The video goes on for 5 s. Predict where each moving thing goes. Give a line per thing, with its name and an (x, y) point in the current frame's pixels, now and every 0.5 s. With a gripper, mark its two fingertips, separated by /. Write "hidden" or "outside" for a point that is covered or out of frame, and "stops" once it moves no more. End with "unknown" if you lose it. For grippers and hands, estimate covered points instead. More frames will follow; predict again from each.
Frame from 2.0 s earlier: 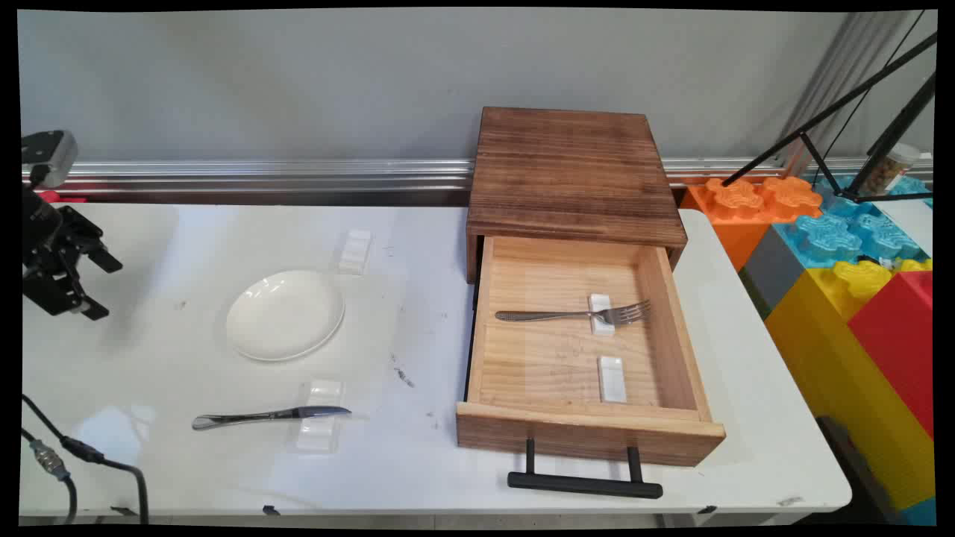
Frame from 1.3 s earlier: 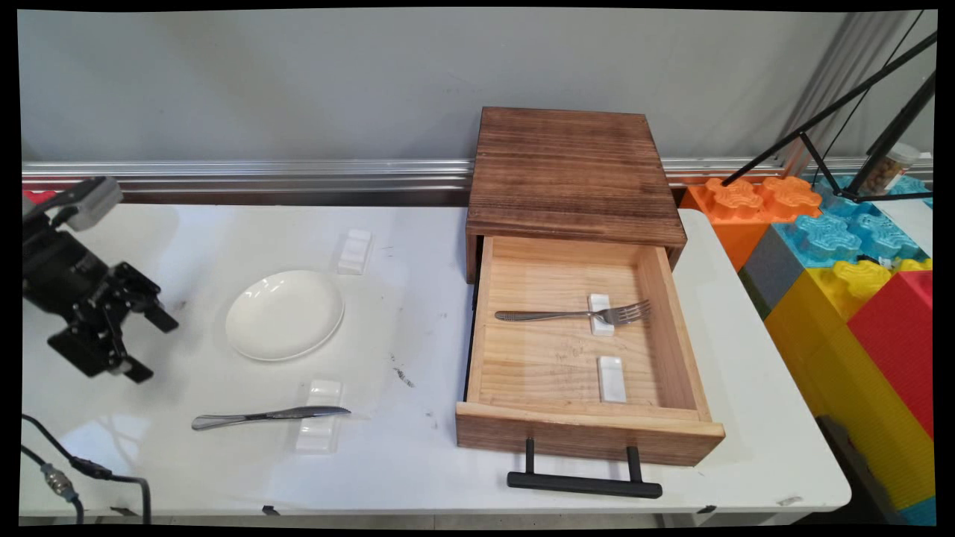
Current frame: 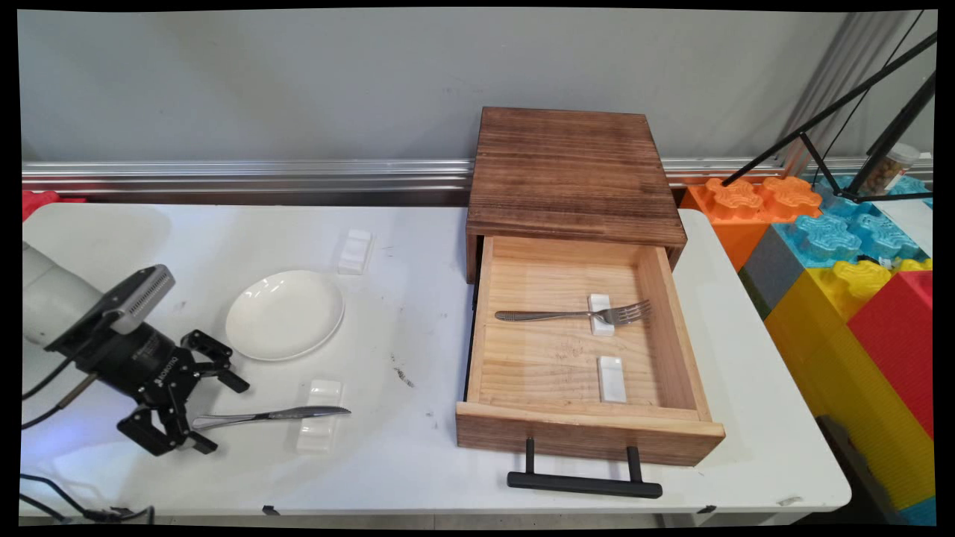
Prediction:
silver table knife: (272, 416) (272, 416) (272, 416) (272, 416) (272, 416) (270, 419) (269, 409) (273, 386) (300, 357) (353, 323) (424, 309)
black robot gripper: (245, 388)/(212, 449) (254, 389)/(221, 450) (263, 390)/(230, 450) (270, 394)/(241, 448) (271, 410)/(259, 434) (270, 414)/(264, 428) (269, 405)/(263, 419) (273, 383)/(265, 397) (298, 352)/(291, 367) (349, 320)/(343, 335) (418, 307)/(412, 321)

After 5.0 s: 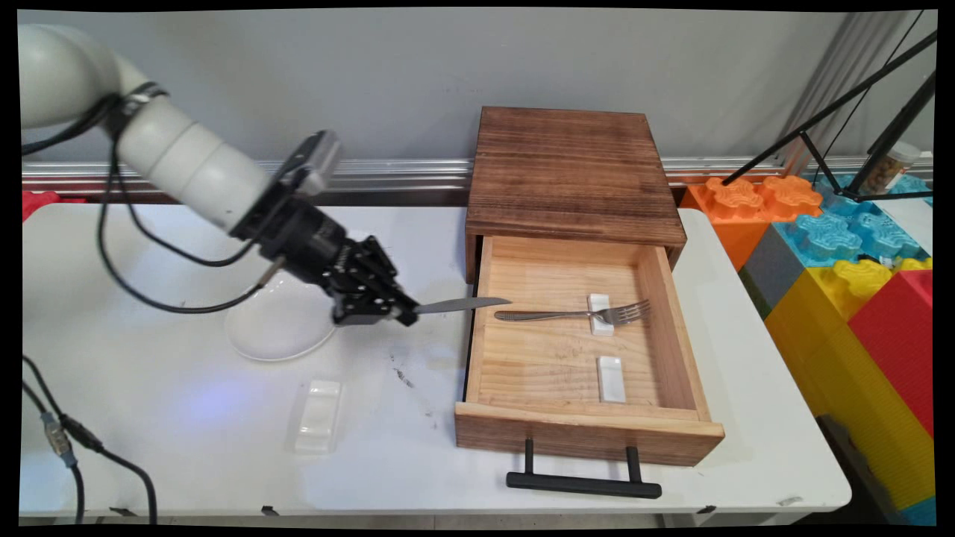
silver table knife: (424, 309) (495, 309) (546, 316) (577, 328) (589, 348) (585, 358) (579, 362) (575, 367) (575, 371) stops
black robot gripper: (418, 307)/(412, 321) (485, 306)/(480, 321) (539, 313)/(534, 328) (571, 323)/(566, 338) (583, 343)/(579, 357) (578, 355)/(575, 368) (573, 359)/(570, 373) (569, 364)/(566, 378) (569, 368)/(566, 382) (571, 371)/(568, 385) (565, 354)/(563, 394)

